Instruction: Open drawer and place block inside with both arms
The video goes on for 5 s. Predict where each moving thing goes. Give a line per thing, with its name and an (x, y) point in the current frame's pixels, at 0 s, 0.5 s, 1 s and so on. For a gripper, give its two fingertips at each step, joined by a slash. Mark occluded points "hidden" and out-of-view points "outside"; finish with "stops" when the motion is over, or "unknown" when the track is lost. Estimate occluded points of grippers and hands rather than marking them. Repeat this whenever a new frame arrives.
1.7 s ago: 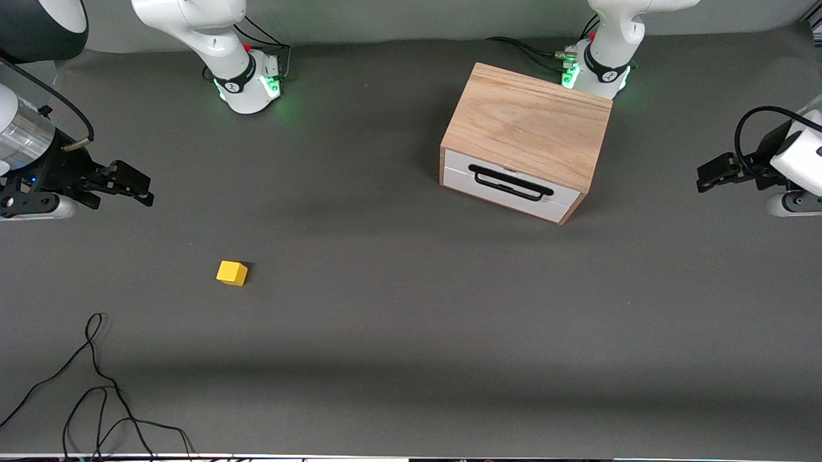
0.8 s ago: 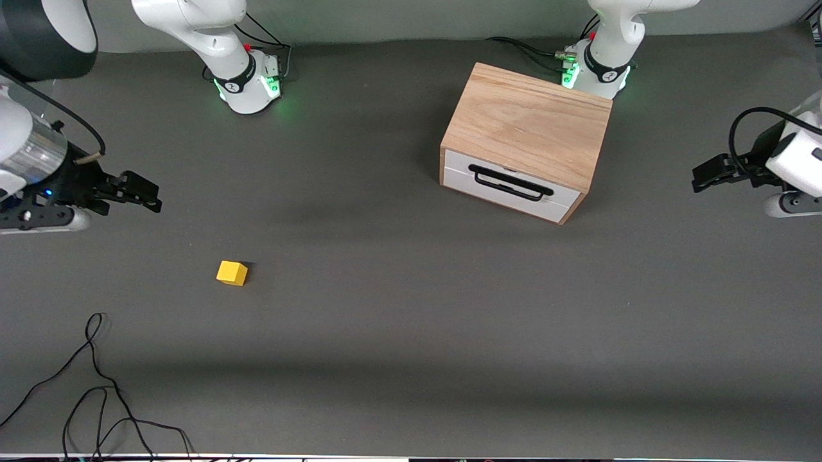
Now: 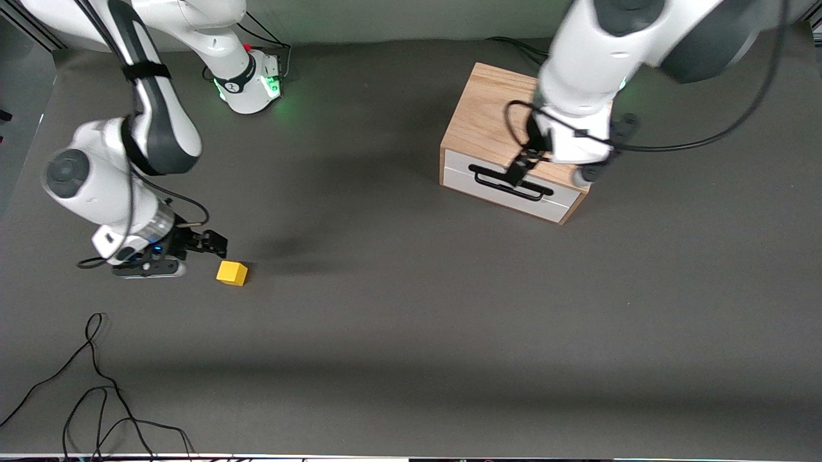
yellow block: (232, 272) (232, 272) (232, 273) (232, 273) (233, 273) (235, 273) (239, 273) (238, 276) (212, 268) (174, 247) (168, 235)
white-fronted wooden drawer with black handle: (518, 150) (518, 150) (518, 150) (518, 150) (518, 150) (518, 150) (517, 152) (514, 164) (511, 174) (506, 185) (504, 195)
robot's left gripper: (516, 182)/(546, 148) (486, 185)/(505, 145) (491, 186)/(509, 148) (491, 205)/(508, 170) (498, 219)/(512, 185) (497, 223)/(510, 190) (496, 227)/(510, 193) (491, 246)/(505, 212) (488, 254)/(502, 220) (482, 265)/(496, 231) (482, 283)/(495, 249)
robot's right gripper: (186, 256)/(223, 255) (215, 264)/(247, 263) (218, 268)/(250, 268) (220, 270)/(251, 270) (227, 271)/(247, 271) (228, 272)/(246, 272) (232, 272)/(250, 272) (232, 275)/(250, 275) (208, 271)/(229, 270) (158, 243)/(183, 241) (158, 229)/(185, 226)

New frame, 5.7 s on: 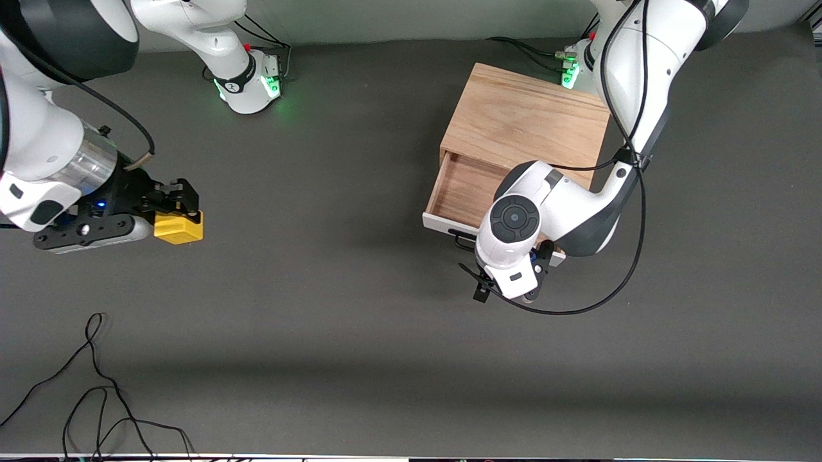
yellow block: (179, 226) (249, 213) (319, 201) (389, 188) (426, 189) (460, 191) (473, 195) (472, 203) stops
robot's left gripper: (482, 292)/(495, 257) (493, 323)/(508, 286) (608, 325)/(636, 289) (718, 265)/(767, 250) (734, 225)/(791, 218) (710, 205)/(767, 200) (713, 202)/(770, 199) (708, 201)/(765, 199) stops
robot's right gripper: (169, 224)/(198, 219) (177, 221)/(206, 218) (217, 213)/(245, 210) (375, 182)/(403, 182) (445, 176)/(470, 177) (458, 190)/(480, 194) (463, 197)/(484, 201) (459, 199)/(486, 205) (459, 198)/(497, 204) (419, 197)/(462, 206) (275, 233)/(322, 239)

